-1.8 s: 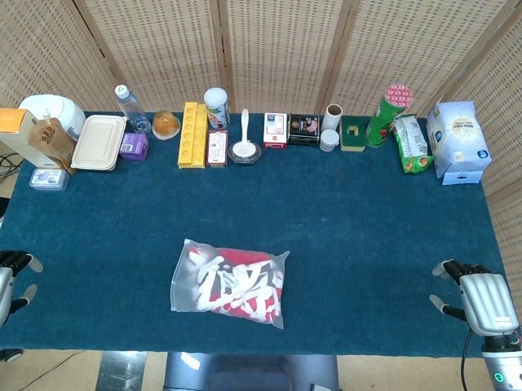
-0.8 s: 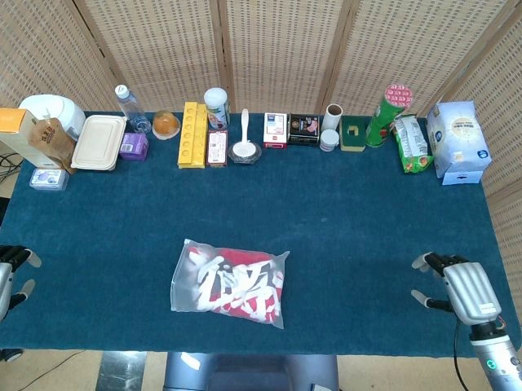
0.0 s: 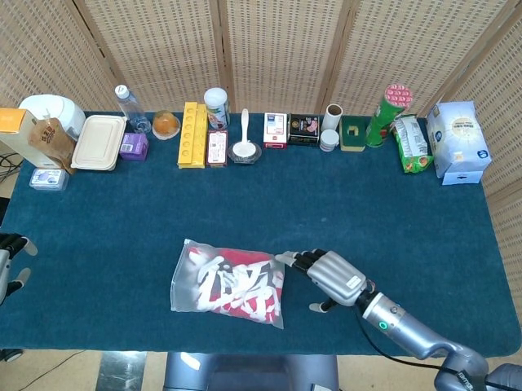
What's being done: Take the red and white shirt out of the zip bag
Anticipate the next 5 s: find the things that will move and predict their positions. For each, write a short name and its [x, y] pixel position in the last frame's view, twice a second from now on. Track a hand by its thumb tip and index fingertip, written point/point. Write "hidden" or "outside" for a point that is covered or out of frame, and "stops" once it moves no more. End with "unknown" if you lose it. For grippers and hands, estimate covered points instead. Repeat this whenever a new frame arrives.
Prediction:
translucent zip bag: [228, 282] [228, 282] [232, 279] [235, 278] [235, 278] [235, 277] [232, 278] [246, 268] [249, 272] [249, 277] [250, 279]
red and white shirt: [238, 283] [238, 283] [240, 278] [241, 275] [241, 275] [241, 275] [237, 276] [250, 268] [255, 273] [256, 278] [257, 280]
left robot hand: [29, 270]/[35, 254] [20, 269]/[26, 253] [18, 270]/[24, 254] [18, 271]/[24, 255] [15, 272]/[22, 257] [8, 278]/[14, 261] [9, 280]/[16, 264] [29, 270]/[36, 255] [88, 262]/[97, 248] [143, 259]/[156, 249] [171, 260]/[186, 252]
right robot hand: [310, 306]/[276, 257] [277, 304]/[238, 260] [269, 271]/[243, 230] [264, 262]/[241, 224] [259, 285]/[231, 248] [251, 290]/[226, 256] [242, 286]/[224, 264] [260, 281]/[244, 258] [268, 288]/[250, 260] [271, 294]/[251, 263] [273, 296]/[253, 265]

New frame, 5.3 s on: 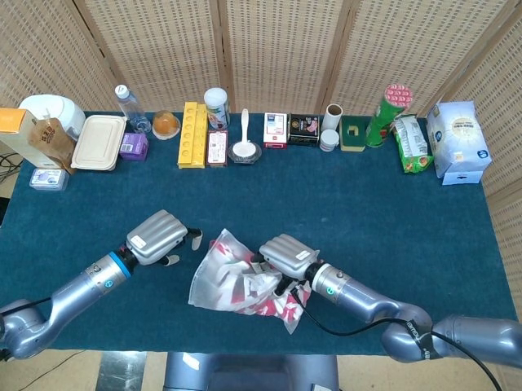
translucent zip bag: [251, 280] [254, 281] [253, 281] [253, 282] [253, 280] [253, 282] [252, 283] [250, 282] [252, 276] [260, 267] [266, 260]
red and white shirt: [259, 281] [261, 282] [261, 281] [261, 282] [262, 282] [261, 283] [260, 285] [258, 284] [259, 278] [265, 269] [270, 261]
left robot hand: [179, 258]/[194, 248] [206, 266]/[203, 243] [205, 267]/[206, 243] [208, 264]/[214, 239] [211, 264]/[220, 239] [213, 261]/[225, 240] [214, 259]/[227, 244] [211, 255]/[222, 246] [206, 257]/[216, 246] [213, 256]/[219, 244] [224, 250]/[230, 240]
right robot hand: [274, 296]/[254, 266] [277, 297]/[257, 266] [276, 297]/[258, 265] [276, 298]/[257, 266] [276, 296]/[259, 264] [275, 297]/[258, 264] [273, 296]/[256, 264] [270, 296]/[254, 263] [272, 290]/[257, 261] [281, 280]/[266, 248] [293, 269]/[268, 216]

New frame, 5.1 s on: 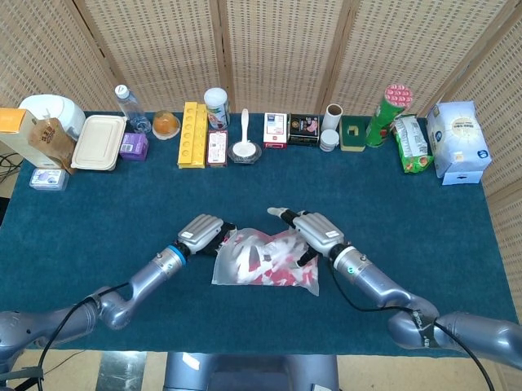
right robot hand: [295, 266]/[268, 210] [311, 266]/[280, 215] [324, 279]/[294, 251] [303, 292]/[302, 281] [283, 293]/[300, 287] [283, 291]/[299, 286] [287, 292]/[300, 287] [288, 291]/[299, 287] [288, 292]/[297, 287] [289, 295]/[298, 289] [294, 294]/[303, 288]

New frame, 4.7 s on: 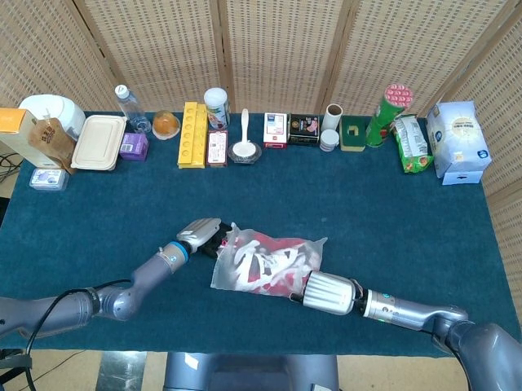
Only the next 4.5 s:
translucent zip bag: [268, 265] [271, 263] [277, 259] [291, 251] [312, 244] [324, 240] [320, 238] stops
red and white shirt: [271, 265] [267, 262] [260, 258] [246, 250] [224, 237] [214, 230] stops
left robot hand: [223, 249]/[230, 239] [216, 246]/[223, 236] [207, 241]/[214, 231] [191, 230]/[196, 221] [169, 219]/[173, 211] [161, 222]/[168, 206] [153, 230]/[163, 187] [124, 238]/[127, 181] [67, 262]/[63, 209] [25, 282]/[19, 235]
right robot hand: [290, 296]/[299, 290] [297, 293]/[305, 287] [306, 289]/[314, 283] [324, 280]/[332, 274] [343, 272]/[351, 267] [355, 262]/[362, 257] [362, 277]/[352, 241] [372, 275]/[365, 220] [411, 263]/[425, 223] [446, 259]/[472, 235]

